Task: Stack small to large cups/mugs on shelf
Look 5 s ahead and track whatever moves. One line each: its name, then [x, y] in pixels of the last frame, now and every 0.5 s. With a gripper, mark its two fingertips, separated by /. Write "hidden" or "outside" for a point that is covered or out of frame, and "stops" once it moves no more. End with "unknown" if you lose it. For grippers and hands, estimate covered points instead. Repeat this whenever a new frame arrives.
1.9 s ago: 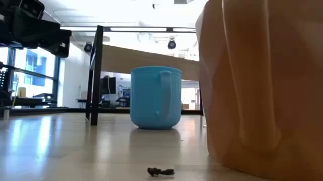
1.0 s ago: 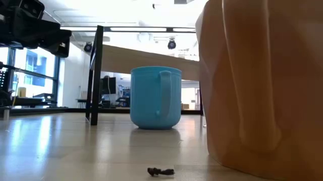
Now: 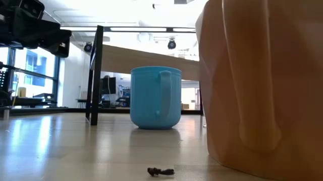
left gripper: [71, 33]/[60, 26] [71, 31]/[60, 24] [73, 21]/[61, 13] [75, 7]/[62, 0] [70, 7]/[56, 2] [69, 25]/[61, 10] [69, 24]/[61, 9] [64, 21]/[56, 5] [68, 23]/[60, 7] [67, 14]/[58, 1] [68, 19]/[59, 3]

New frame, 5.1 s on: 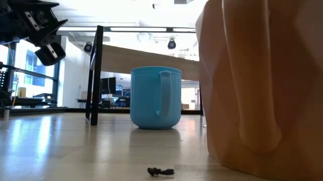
left gripper: [68, 20]/[60, 4] [66, 19]/[56, 3] [65, 24]/[56, 9] [64, 30]/[55, 15] [65, 31]/[56, 16] [66, 32]/[58, 17] stops
right gripper: outside outside outside outside outside outside outside outside [237, 75]/[260, 81] [235, 81]/[254, 86] [233, 87]/[247, 90]

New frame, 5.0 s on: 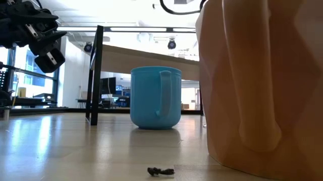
right gripper: [233, 87]/[247, 90] [233, 80]/[245, 83] [232, 73]/[242, 75] [238, 46]/[248, 48] [238, 28]/[247, 30] [226, 31]/[235, 33] [217, 41]/[225, 42] [215, 45]/[223, 46] [214, 45]/[221, 46] [212, 46]/[219, 47] [210, 47]/[218, 48]

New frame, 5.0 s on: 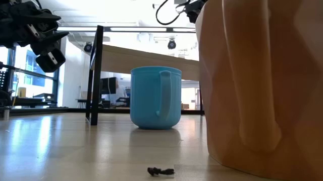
left gripper: [69, 33]/[61, 18] [69, 33]/[61, 18] [69, 32]/[61, 18] [69, 32]/[60, 18] [69, 32]/[60, 18] [66, 30]/[57, 15] [59, 28]/[48, 8] [54, 31]/[36, 1] [56, 25]/[43, 6] [54, 23]/[41, 5] [53, 23]/[41, 5]
right gripper: [210, 47]/[218, 48] [209, 48]/[216, 49] [209, 49]/[217, 50] [208, 49]/[219, 51] [207, 48]/[220, 52] [210, 40]/[224, 44] [215, 29]/[230, 33] outside outside [157, 11]/[186, 29] [156, 42]/[182, 54]

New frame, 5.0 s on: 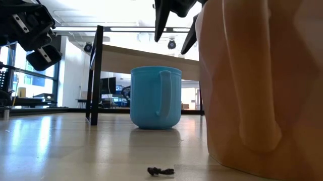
blue mug: [156, 98] [156, 98] [156, 98] [156, 98] [156, 97] [156, 91] [166, 64] [175, 28] [176, 23] [171, 18] [166, 28]
left gripper: [53, 23]/[41, 5] [53, 23]/[41, 5] [53, 23]/[41, 5] [52, 22]/[41, 5] [51, 22]/[40, 4] [49, 22]/[38, 4] [50, 22]/[39, 4] [53, 23]/[41, 4] [54, 24]/[42, 5] [56, 26]/[45, 8] [56, 27]/[46, 8]
right gripper: [156, 42]/[182, 54] [151, 53]/[177, 64] [152, 73]/[179, 83] [155, 80]/[177, 86] [150, 86]/[174, 91] [162, 84]/[178, 84] [173, 49]/[190, 49] [185, 5]/[200, 7] [188, 4]/[197, 8] [185, 1]/[195, 1] [177, 17]/[187, 16]

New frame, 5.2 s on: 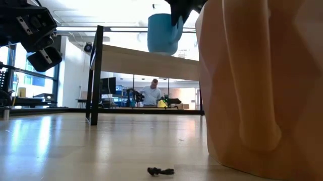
blue mug: [165, 34] [169, 43] [170, 43] stops
left gripper: [57, 27]/[46, 9] [57, 27]/[46, 9] [58, 27]/[48, 9] [59, 27]/[48, 10] [59, 27]/[49, 10] [60, 27]/[50, 11] [61, 28]/[51, 12] [61, 28]/[51, 12] [61, 28]/[51, 12] [61, 28]/[51, 12] [63, 29]/[53, 13]
right gripper: [174, 26]/[183, 24] [178, 38]/[187, 36] [179, 39]/[188, 37] [179, 39]/[189, 37] [179, 36]/[189, 36] [178, 30]/[190, 34] [177, 23]/[190, 27] [177, 13]/[190, 18] [177, 4]/[190, 8] outside outside

